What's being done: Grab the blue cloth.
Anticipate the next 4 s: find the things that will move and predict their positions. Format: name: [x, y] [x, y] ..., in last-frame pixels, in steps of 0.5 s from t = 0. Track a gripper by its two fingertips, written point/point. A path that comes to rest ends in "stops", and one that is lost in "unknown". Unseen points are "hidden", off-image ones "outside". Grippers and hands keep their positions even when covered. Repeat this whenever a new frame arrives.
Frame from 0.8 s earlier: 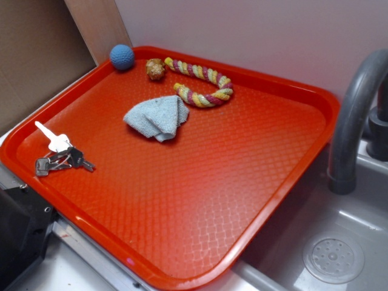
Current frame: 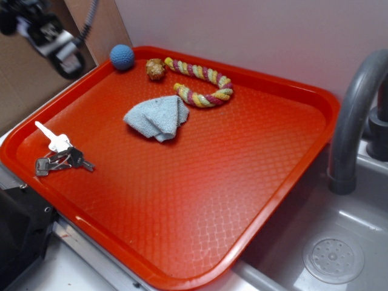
light blue cloth: [158, 117] [158, 117] [158, 117] [158, 117] [159, 117] [162, 119] [169, 136] [112, 103] [36, 33]
robot's right gripper: [58, 54]/[78, 68] [136, 96]/[146, 115] [139, 89]/[145, 108] [129, 83]/[138, 100] [147, 103]/[157, 124] [166, 114]/[175, 135] [181, 139]/[184, 154] [136, 112]/[141, 116] [62, 31]/[69, 32]

